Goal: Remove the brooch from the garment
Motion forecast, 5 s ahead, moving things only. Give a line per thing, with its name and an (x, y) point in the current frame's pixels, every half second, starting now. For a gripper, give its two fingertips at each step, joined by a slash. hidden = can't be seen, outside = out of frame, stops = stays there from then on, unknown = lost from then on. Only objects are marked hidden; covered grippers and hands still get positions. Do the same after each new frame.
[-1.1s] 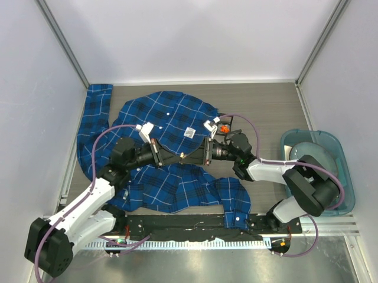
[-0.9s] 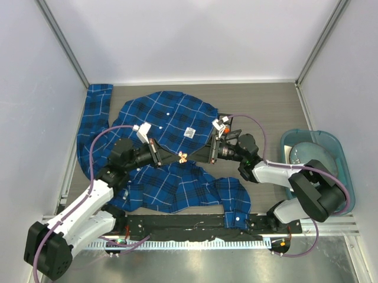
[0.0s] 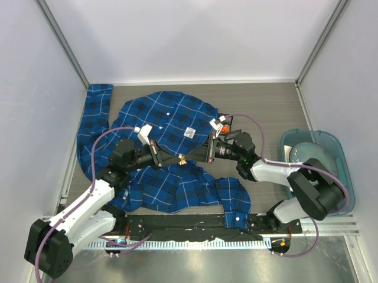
small gold brooch: (182, 159) (183, 159) (184, 159) (184, 159) (184, 159) (184, 159) (184, 159) (184, 160) (193, 157) hidden hidden
robot's left gripper: (180, 159)/(180, 159) (181, 158)/(181, 158) (181, 158)/(181, 158) (181, 158)/(181, 158) (181, 158)/(181, 158) (181, 158)/(181, 158) (181, 159)/(181, 159) (181, 159)/(181, 159) (179, 161)/(182, 159) (168, 155)/(176, 153) (168, 161)/(176, 160)
robot's right gripper: (186, 156)/(186, 156) (185, 157)/(186, 156) (184, 157)/(184, 156) (184, 157)/(184, 157) (185, 156)/(186, 156) (186, 156)/(188, 155) (188, 156)/(189, 155) (186, 157)/(186, 157) (189, 156)/(189, 156) (234, 149)/(234, 149) (245, 146)/(245, 146)

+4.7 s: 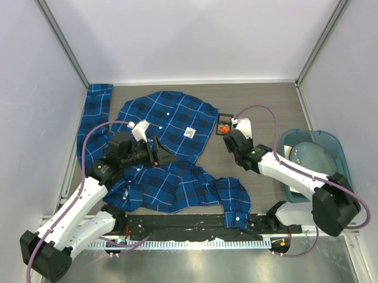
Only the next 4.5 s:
robot's left gripper: (168, 159)/(177, 157) (167, 163)/(176, 162) (165, 163)/(175, 163) (166, 164)/(175, 163) (166, 164)/(175, 163) (166, 164)/(175, 163) (166, 164)/(175, 163) (166, 162)/(175, 162) (164, 153)/(173, 152) (141, 137)/(152, 139)
robot's right gripper: (245, 150)/(245, 150) (243, 143)/(243, 143) (240, 141)/(240, 141) (240, 140)/(240, 140) (240, 140)/(240, 140) (237, 140)/(240, 140) (231, 139)/(237, 138) (229, 133)/(237, 133) (240, 119)/(251, 120) (249, 115)/(268, 115)

